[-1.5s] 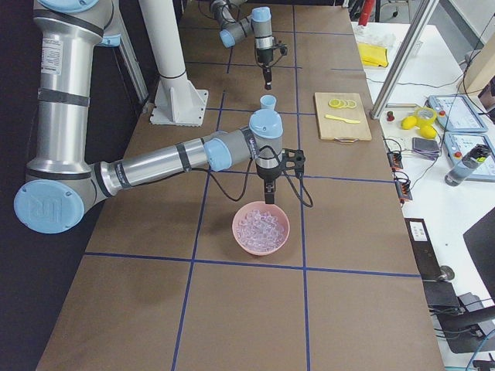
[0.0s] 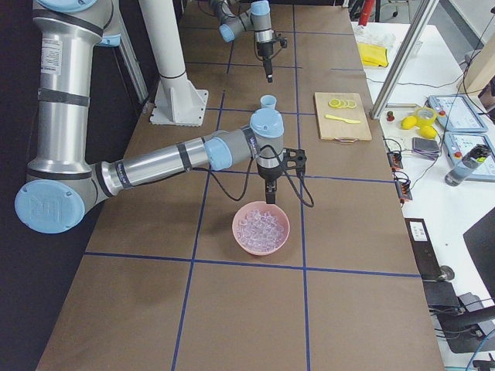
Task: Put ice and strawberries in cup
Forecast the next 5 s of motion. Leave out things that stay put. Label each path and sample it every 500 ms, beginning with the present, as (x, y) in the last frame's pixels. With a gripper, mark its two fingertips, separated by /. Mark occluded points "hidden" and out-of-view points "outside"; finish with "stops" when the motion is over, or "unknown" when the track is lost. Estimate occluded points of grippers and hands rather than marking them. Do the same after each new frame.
right gripper: (271, 203)/(271, 201) (276, 217)/(276, 214) (281, 230)/(281, 227) (286, 243)/(286, 241) (283, 245)/(283, 243) (279, 246)/(279, 244) (277, 250)/(277, 248) (277, 256)/(277, 253) stops

